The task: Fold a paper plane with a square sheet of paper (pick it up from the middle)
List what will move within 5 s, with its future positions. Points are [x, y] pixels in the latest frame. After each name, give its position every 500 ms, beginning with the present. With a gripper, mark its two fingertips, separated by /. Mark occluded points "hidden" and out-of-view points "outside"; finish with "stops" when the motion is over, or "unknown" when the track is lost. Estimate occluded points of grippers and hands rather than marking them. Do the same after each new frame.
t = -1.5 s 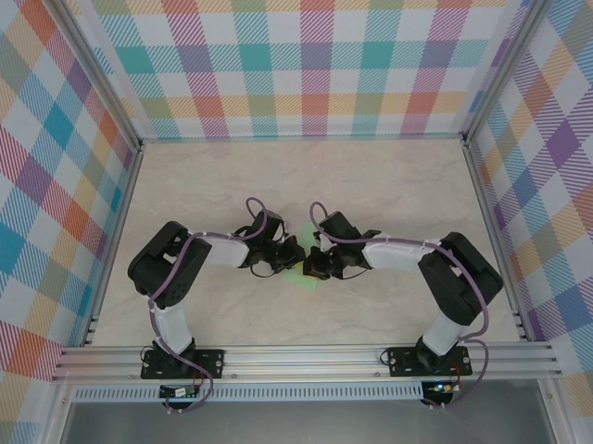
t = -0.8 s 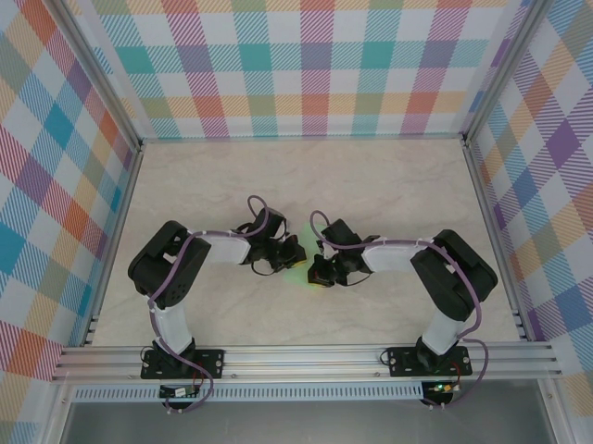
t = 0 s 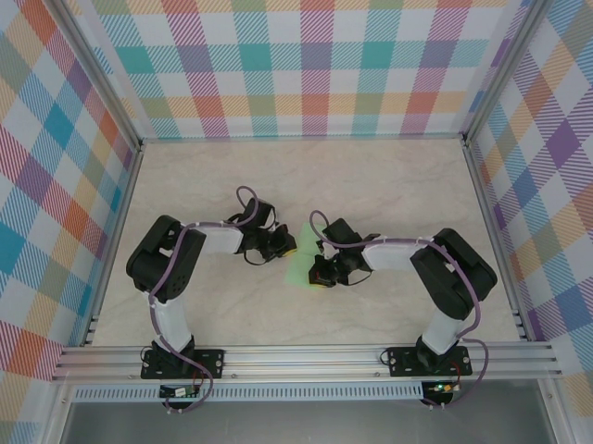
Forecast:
robot's left gripper: [295, 248]/[295, 248] [292, 239]/[292, 239] [305, 251]/[305, 251] stops
robot's right gripper: [310, 284]/[310, 284] [310, 284]/[310, 284] [310, 284]/[310, 284] [305, 273]/[305, 273] [302, 272]/[303, 272] [304, 278]/[305, 278] [309, 285]/[311, 285] [314, 290]/[316, 291] [309, 274]/[310, 274] [311, 281]/[311, 281] [311, 281]/[311, 281]

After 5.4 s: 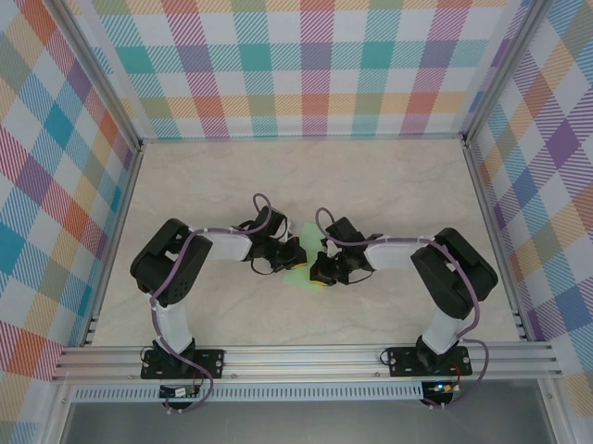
robot's left gripper: [307, 263]/[307, 263] [301, 257]/[301, 257] [291, 247]/[291, 247] [297, 242]/[297, 242] [303, 253]/[303, 253] stops
robot's right gripper: [311, 281]/[311, 281] [311, 281]/[311, 281] [311, 281]/[311, 281] [307, 270]/[311, 272] [321, 262]/[328, 266] [319, 264]/[325, 268] [318, 264]/[324, 268] [318, 264]/[324, 268] [318, 263]/[324, 267] [315, 261]/[321, 266] [311, 260]/[316, 263]

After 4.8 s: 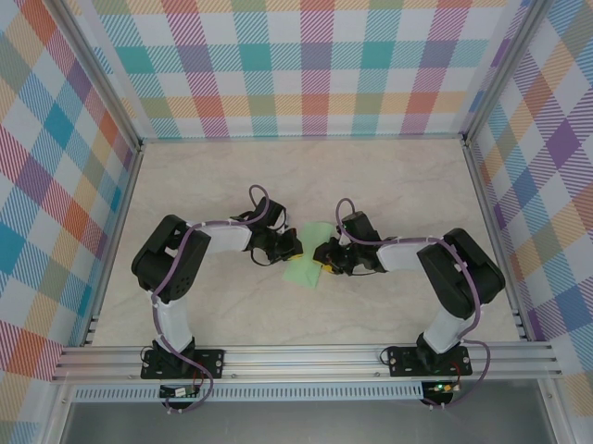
light green paper: [309, 253] [307, 253] [320, 234] [333, 236] [317, 249] [303, 255] stops
robot's left gripper: [301, 253]/[301, 253] [297, 252]/[298, 251] [283, 234]/[287, 231] [247, 235]/[253, 231] [214, 241]/[222, 235] [244, 245]/[252, 240] [286, 235]/[292, 231] [286, 241]/[291, 238] stops
robot's right gripper: [313, 260]/[318, 264] [312, 260]/[315, 262] [319, 246]/[320, 246] [353, 229]/[355, 229] [289, 261]/[300, 258] [306, 256]/[312, 258] [302, 271]/[306, 273] [298, 273]/[302, 276] [313, 270]/[320, 274] [317, 274]/[325, 278] [304, 260]/[313, 264]

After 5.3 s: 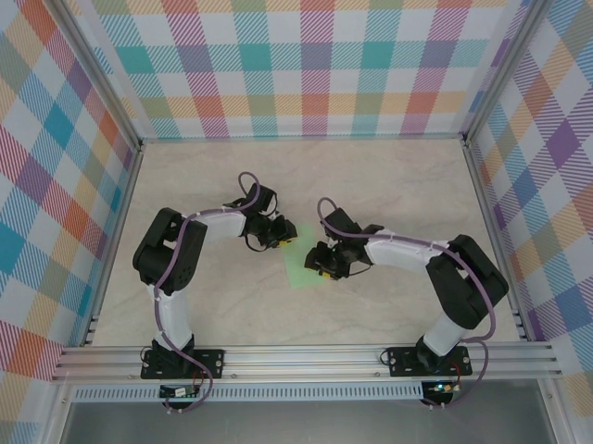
robot's left gripper: [289, 240]/[295, 237] [289, 241]/[295, 238] [289, 240]/[294, 237] [290, 240]/[295, 237] [290, 240]/[295, 237] [290, 240]/[295, 237] [290, 240]/[295, 237] [290, 240]/[296, 237] [285, 239]/[295, 234] [287, 255]/[294, 252] [291, 254]/[297, 251]
robot's right gripper: [308, 268]/[319, 273] [293, 278]/[304, 286] [291, 283]/[302, 291] [299, 271]/[311, 279] [304, 261]/[320, 270] [303, 250]/[320, 260] [308, 258]/[325, 268] [304, 256]/[317, 264] [303, 251]/[308, 255] [305, 254]/[307, 256] [308, 257]/[312, 261]

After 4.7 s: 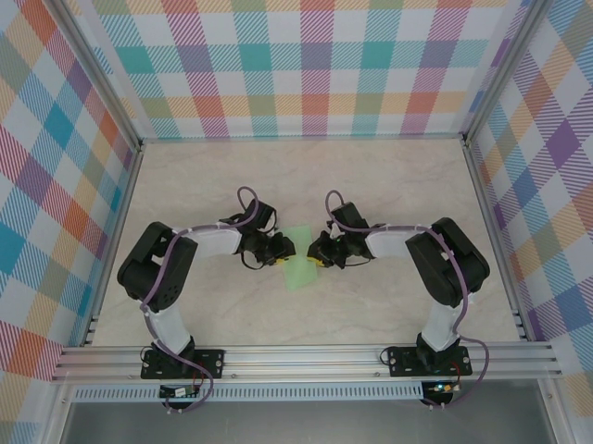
robot's left gripper: [288, 258]/[294, 255] [293, 251]/[299, 249] [287, 245]/[297, 242] [295, 265]/[312, 270] [302, 273]/[320, 284] [306, 272]/[312, 276] [307, 272]/[307, 272] [301, 267]/[301, 267] [296, 265]/[296, 265] stops
robot's right gripper: [307, 257]/[309, 259] [308, 257]/[313, 260] [307, 252]/[313, 256] [306, 246]/[312, 251] [306, 248]/[312, 253] [306, 248]/[313, 253] [309, 250]/[316, 256] [314, 245]/[322, 251] [314, 234]/[320, 238] [303, 228]/[309, 232] [302, 233]/[306, 236]

